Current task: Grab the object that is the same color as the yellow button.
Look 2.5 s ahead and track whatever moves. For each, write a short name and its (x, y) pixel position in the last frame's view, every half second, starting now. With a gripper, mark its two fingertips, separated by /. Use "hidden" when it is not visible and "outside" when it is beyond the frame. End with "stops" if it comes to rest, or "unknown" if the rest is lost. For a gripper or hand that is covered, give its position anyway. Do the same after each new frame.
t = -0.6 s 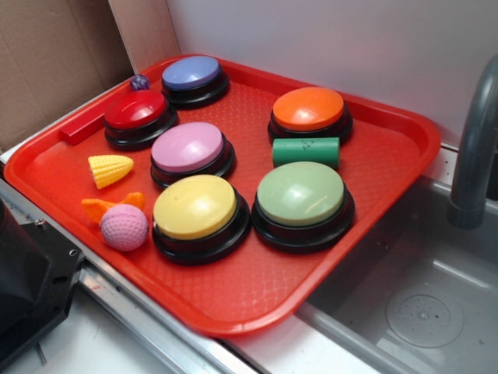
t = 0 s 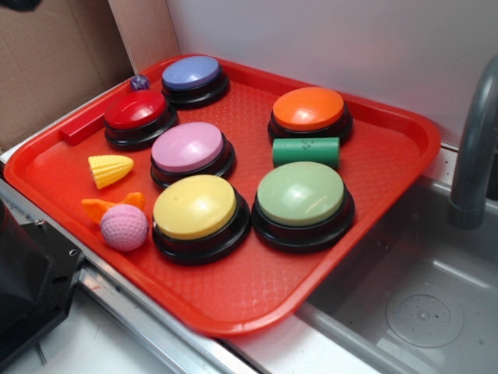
yellow toy corn: (110, 170) (110, 170) (110, 170) (110, 170) (108, 166) (121, 114)
robot's right gripper: (3, 1)/(37, 8) (53, 56)/(85, 64) (95, 119)/(124, 134) (99, 159)/(126, 179) (99, 172)/(122, 189) (105, 127)/(133, 141)

